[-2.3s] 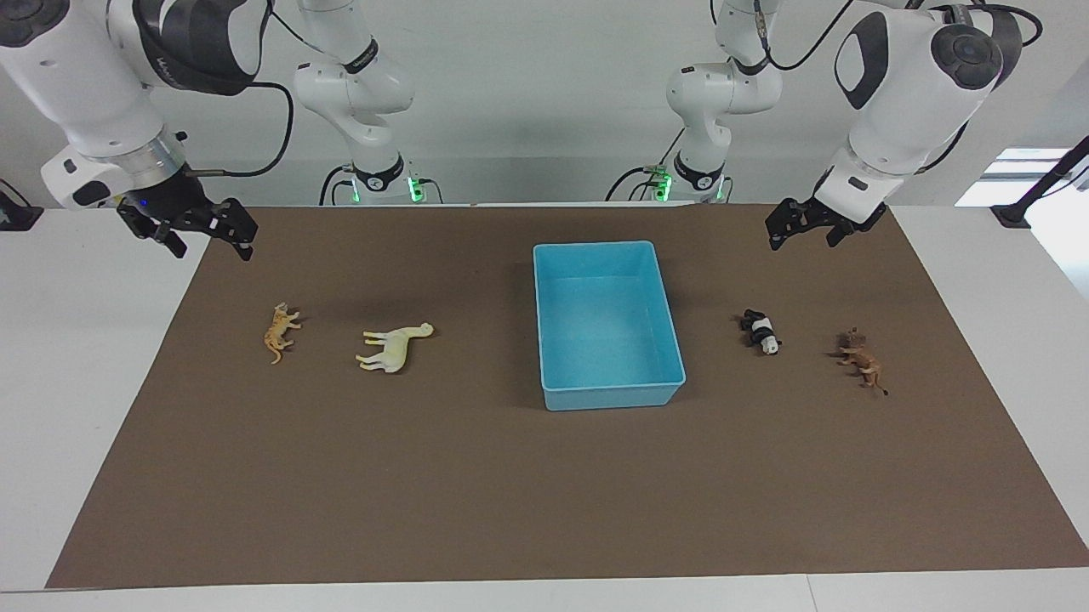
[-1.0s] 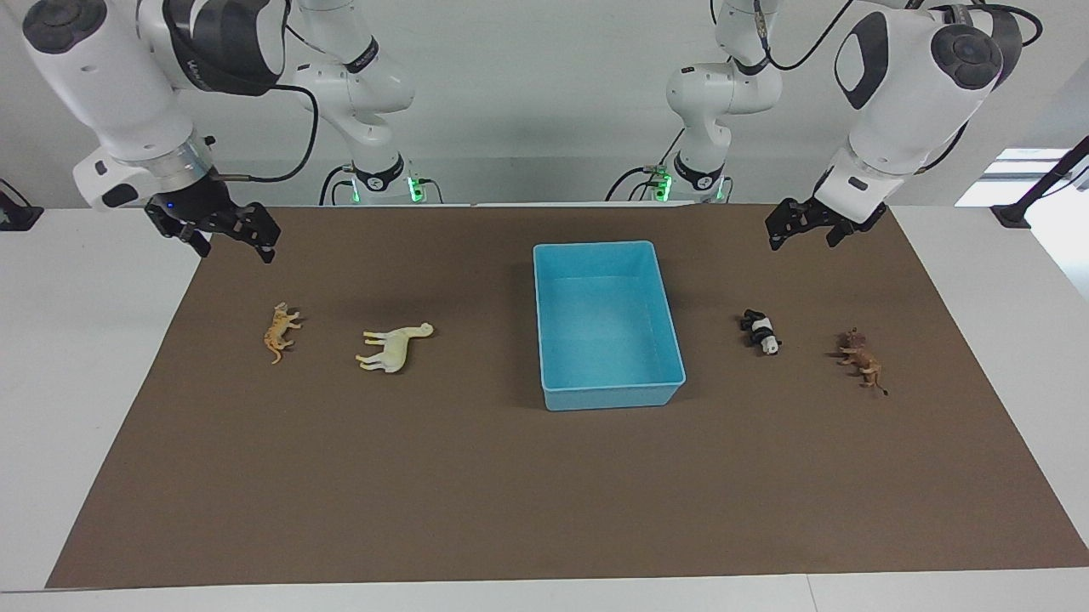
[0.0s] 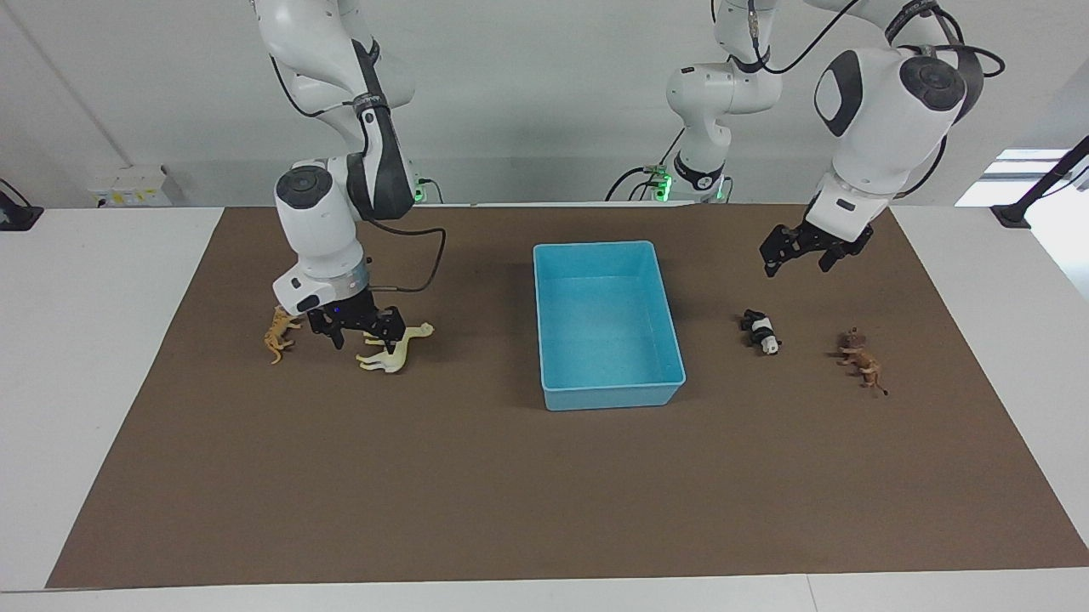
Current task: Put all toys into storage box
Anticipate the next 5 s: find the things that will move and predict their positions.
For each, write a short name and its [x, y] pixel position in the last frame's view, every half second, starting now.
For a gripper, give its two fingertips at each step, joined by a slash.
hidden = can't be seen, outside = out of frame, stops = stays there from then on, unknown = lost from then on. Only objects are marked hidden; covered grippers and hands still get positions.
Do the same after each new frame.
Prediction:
cream toy llama: [393, 347] [393, 347] [393, 348] [392, 347] [390, 342] [367, 328] [346, 307] [344, 297] [423, 282] [557, 276] [584, 307]
black and white toy panda: [761, 332] [761, 332] [761, 332] [761, 332] [761, 332] [748, 325] [679, 313] [614, 315] [592, 323] stops
robot's left gripper: [763, 284]/[811, 278] [748, 308]/[790, 302] [744, 333]/[785, 326] [738, 334]/[776, 327] [744, 336]/[766, 332] [750, 331]/[773, 324] [656, 320]/[675, 308] [608, 313]/[644, 293] [720, 334]/[756, 309] [849, 351]/[888, 334] [879, 373]/[913, 353]
robot's right gripper: [345, 347]/[391, 352] [362, 348]/[407, 354] [369, 365]/[412, 370] [392, 370]/[406, 372] [393, 364]/[395, 364] [367, 354]/[369, 354] [351, 327]/[353, 328] [351, 324]/[353, 324] [458, 295]/[460, 295] [574, 300]/[576, 300] [580, 317]/[604, 320]

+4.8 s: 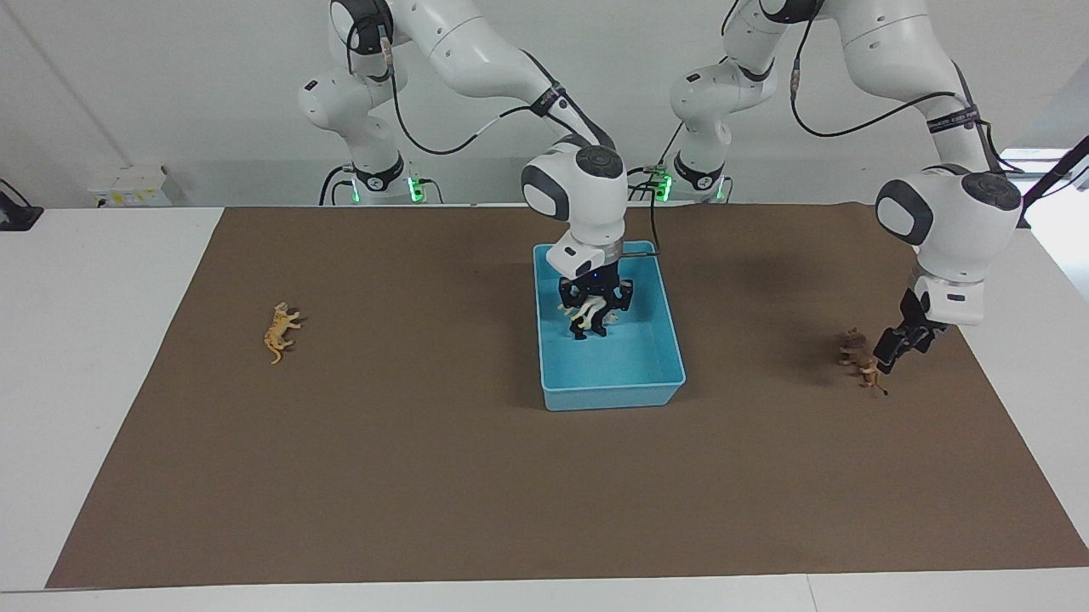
orange toy tiger: [279, 330] [279, 330] [279, 330] [279, 330] [279, 330] [279, 330] [279, 332] [287, 337] [339, 336] [476, 315] [583, 304]
brown toy lion: [861, 359] [861, 359] [863, 359] [867, 359] [864, 355] [728, 330] [635, 332] [628, 346] stops
robot's left gripper: [887, 369]/[921, 349] [862, 382]/[895, 364] [850, 375]/[883, 358] [863, 372]/[877, 365] [848, 362]/[862, 355] [676, 340]/[690, 330] [634, 331]/[661, 313] [683, 312]/[718, 287] [777, 261]/[825, 247] [783, 252]/[834, 246] [783, 252]/[835, 247]
robot's right gripper: [587, 320]/[599, 320] [555, 308]/[603, 317] [472, 283]/[525, 296] [287, 302]/[344, 311] [244, 318]/[292, 326] [248, 334]/[292, 342] [256, 339]/[299, 346] [262, 338]/[288, 343] [327, 343]/[356, 346] [502, 313]/[533, 312] [566, 313]/[606, 314]

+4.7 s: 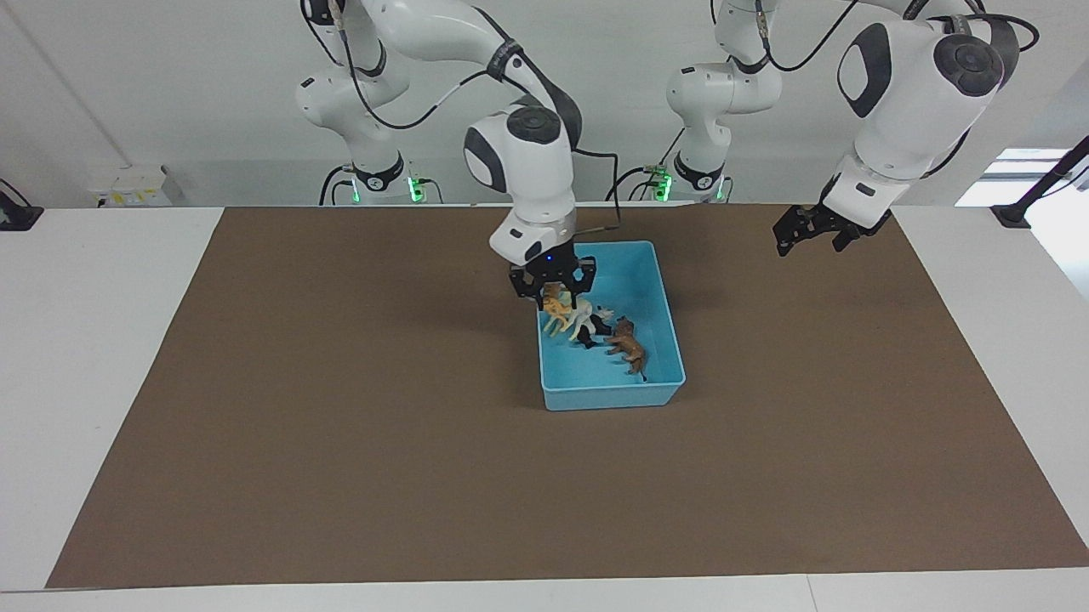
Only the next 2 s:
orange toy tiger: [555, 301] [601, 306] [639, 306] stops
robot's right gripper: [552, 309]/[581, 308] [559, 307]/[608, 311] [422, 329]/[479, 333] [233, 306]/[294, 308] [174, 230]/[233, 233]

